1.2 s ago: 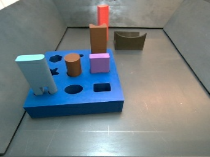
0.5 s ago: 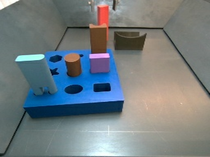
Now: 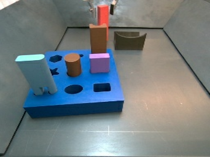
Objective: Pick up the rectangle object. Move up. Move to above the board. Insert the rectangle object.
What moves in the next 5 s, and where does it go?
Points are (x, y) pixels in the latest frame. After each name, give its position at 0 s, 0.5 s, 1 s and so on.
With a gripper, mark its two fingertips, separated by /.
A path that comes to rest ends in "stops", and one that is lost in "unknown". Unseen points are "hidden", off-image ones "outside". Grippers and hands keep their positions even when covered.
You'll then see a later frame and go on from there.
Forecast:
red rectangular block: (103, 23) (103, 23) (103, 23) (103, 20) (103, 11) (104, 4) (104, 2) (103, 2) (102, 2) (101, 4) (102, 15)
gripper: (111, 15)/(96, 18) (108, 16)/(100, 18) (107, 17)/(100, 18) (108, 13)/(100, 15) outside/(100, 1) outside outside outside outside outside outside

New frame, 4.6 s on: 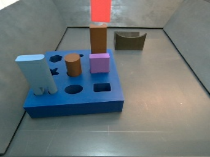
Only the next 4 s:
red rectangular block: (101, 4) (102, 18) (103, 32) (98, 46) (101, 51) (104, 56) (101, 58) (106, 65) (107, 74)
gripper: outside outside (116, 20)/(96, 18) (109, 37)/(90, 37) (108, 43)/(90, 44) (115, 47)/(97, 48) (111, 50)/(92, 50) (116, 57)/(99, 58) (117, 69)/(100, 70)

